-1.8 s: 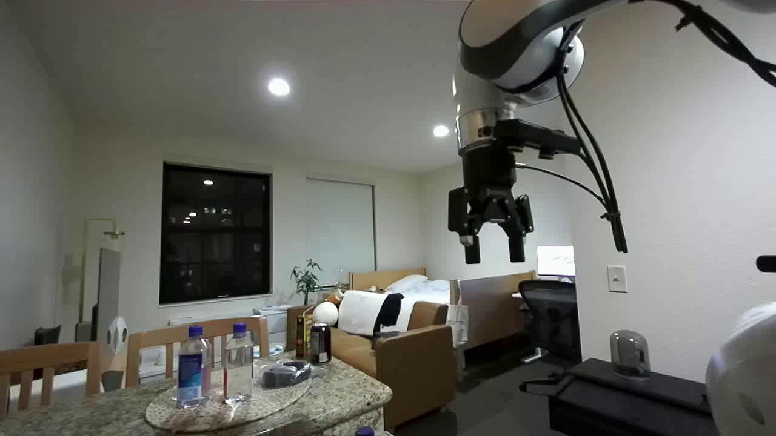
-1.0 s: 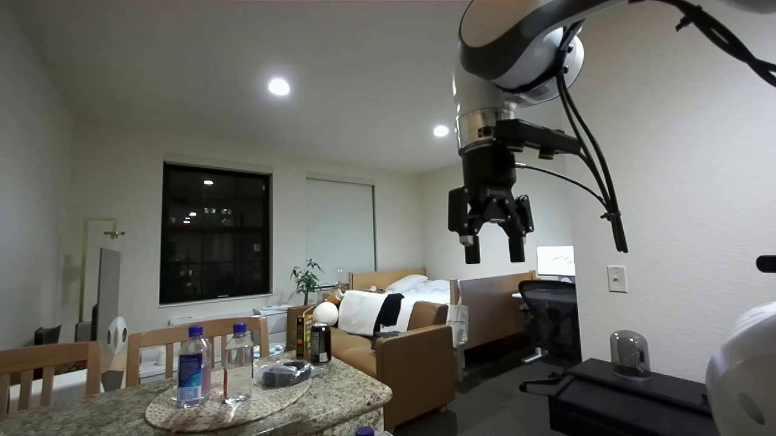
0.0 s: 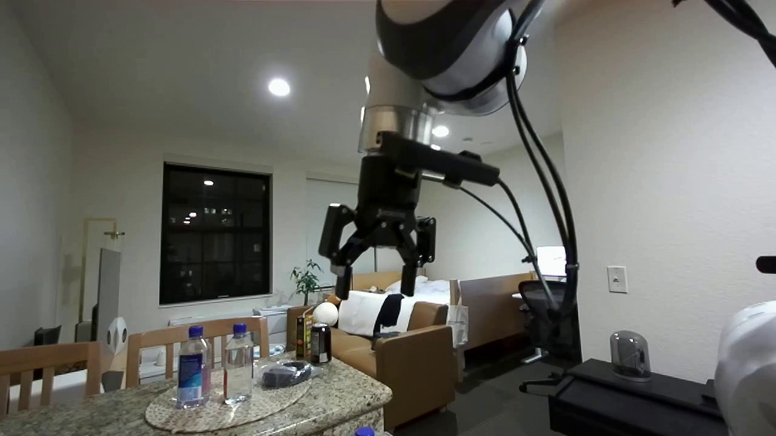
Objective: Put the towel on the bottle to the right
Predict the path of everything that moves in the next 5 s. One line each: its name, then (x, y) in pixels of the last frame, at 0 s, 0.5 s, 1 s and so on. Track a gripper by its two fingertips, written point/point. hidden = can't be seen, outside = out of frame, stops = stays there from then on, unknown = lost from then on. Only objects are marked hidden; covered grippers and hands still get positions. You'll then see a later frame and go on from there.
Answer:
gripper: (404, 296)/(343, 299) (374, 353)/(306, 366) (368, 362)/(301, 376) outside outside outside outside outside outside outside outside

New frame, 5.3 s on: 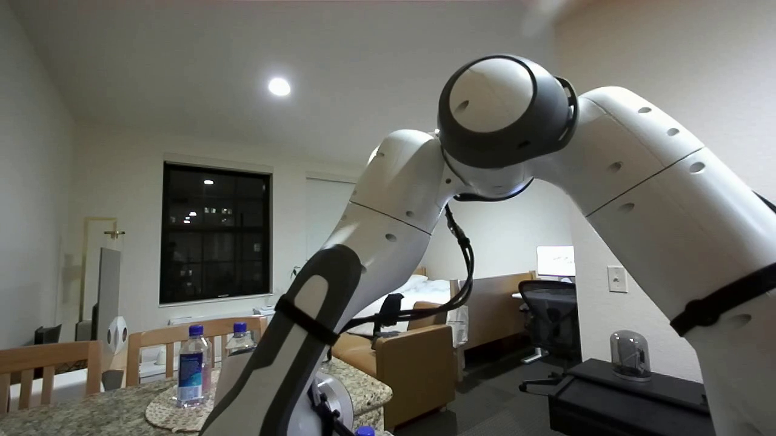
gray towel: hidden hidden hidden hidden (196, 422) (237, 396) (275, 382) (323, 386) (345, 387) (365, 387) (372, 396)
gripper: outside outside outside outside outside (214, 361)/(205, 360) (260, 318)/(252, 316) (300, 340)/(294, 339) (330, 333)/(324, 331) (350, 340)/(344, 339) (363, 359)/(357, 358)

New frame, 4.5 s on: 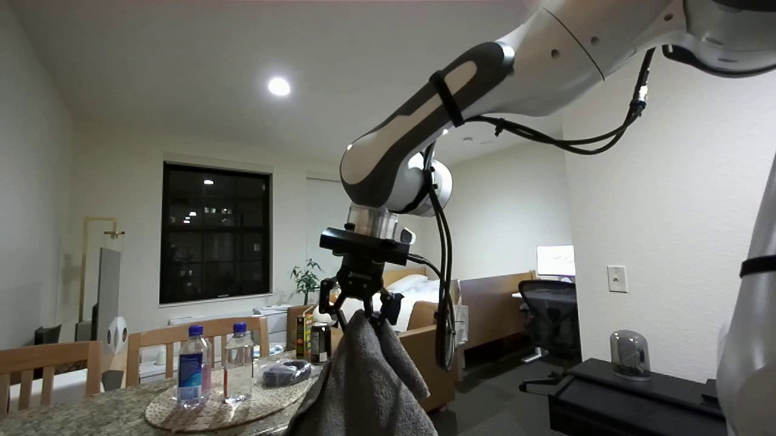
gray towel: (366, 388) (372, 397) (378, 406) (383, 411) (386, 411) (392, 413) (398, 418) (397, 425) (391, 428) stops
gripper: (351, 341)/(345, 339) (363, 361)/(357, 360) (364, 392)/(358, 390) (361, 403)/(356, 401) (369, 395)/(364, 393) (376, 408)/(371, 406) (392, 419)/(386, 417) outside/(388, 434) outside outside/(374, 430) (424, 409)/(377, 397)

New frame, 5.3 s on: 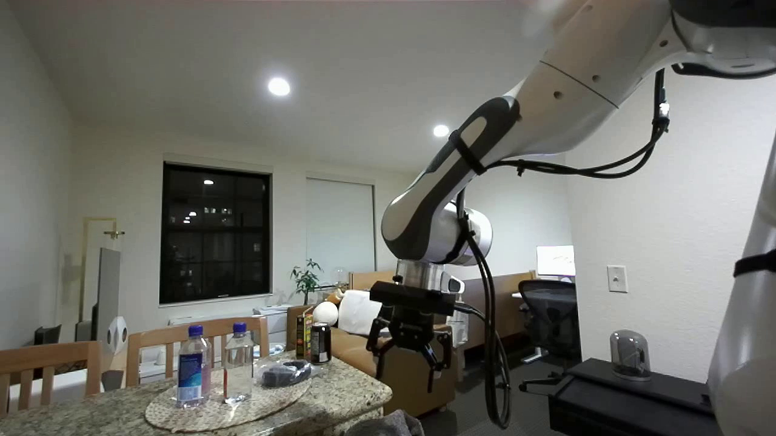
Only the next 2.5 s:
gripper: (428, 392)/(381, 380) (423, 376)/(373, 367) (416, 367)/(359, 368) (403, 367)/(343, 376) (382, 364)/(323, 378) (382, 364)/(324, 378)

